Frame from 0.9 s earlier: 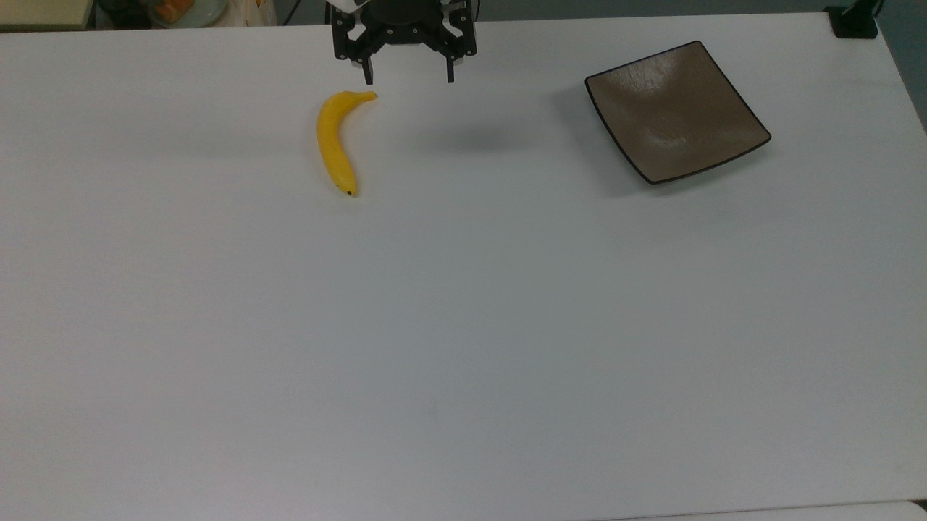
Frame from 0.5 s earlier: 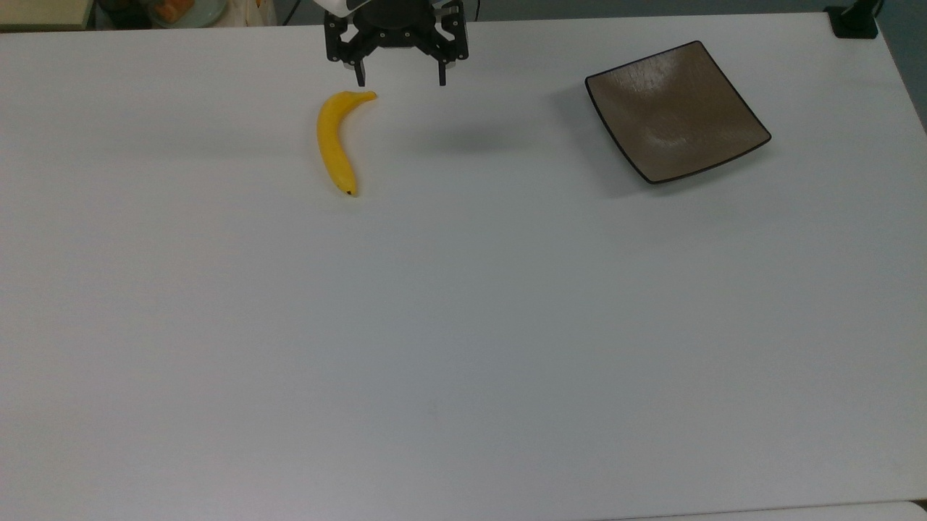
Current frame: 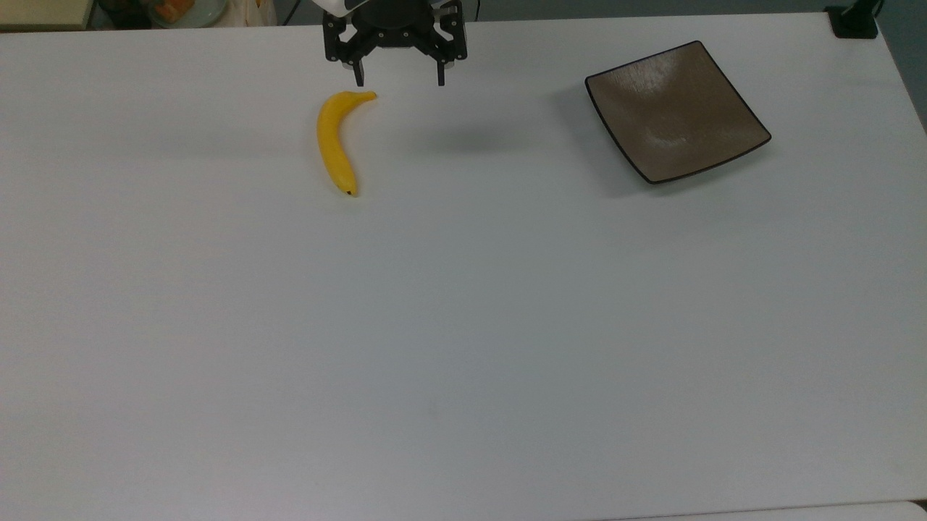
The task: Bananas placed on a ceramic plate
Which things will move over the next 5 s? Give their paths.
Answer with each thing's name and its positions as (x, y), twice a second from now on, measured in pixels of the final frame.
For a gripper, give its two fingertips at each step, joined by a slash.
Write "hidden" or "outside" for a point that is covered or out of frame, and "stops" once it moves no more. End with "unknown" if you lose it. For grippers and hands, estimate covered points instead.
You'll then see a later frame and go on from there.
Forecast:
yellow banana: (332, 139) (332, 139) (332, 139) (332, 139) (332, 139) (332, 139) (328, 138) (335, 134) (407, 126) (522, 106) (615, 100)
gripper: (363, 79)/(437, 78) (354, 79)/(427, 80) (334, 84)/(404, 86) (301, 103)/(365, 98) (301, 133)/(360, 125) (304, 141)/(351, 134) (316, 141)/(333, 137) (313, 140)/(332, 137) (378, 130)/(398, 127) (516, 112)/(536, 108) (603, 81)/(624, 76)

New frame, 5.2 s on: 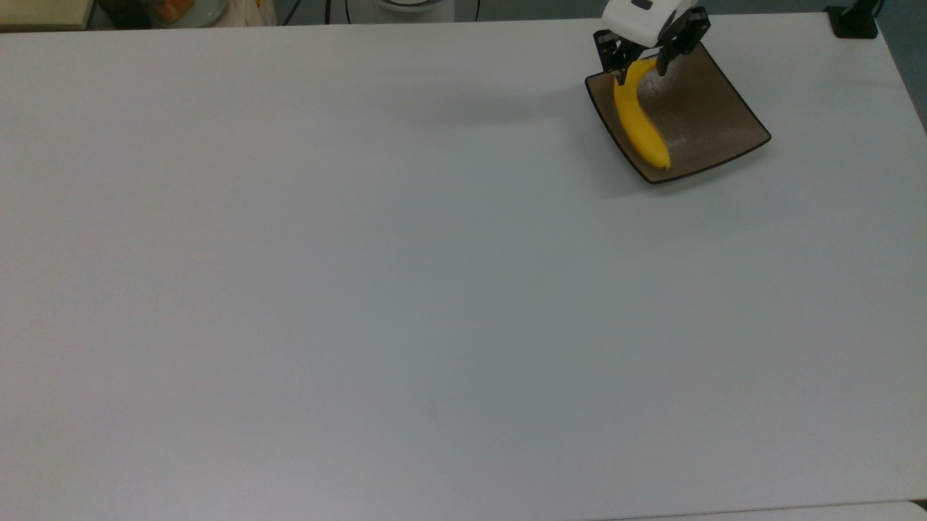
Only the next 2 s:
yellow banana: (634, 113) (654, 113) (660, 111) stops
gripper: (624, 78)/(658, 70) (612, 81)/(677, 68) (537, 104)/(603, 100) (422, 102)/(491, 100) (346, 82)/(418, 79)

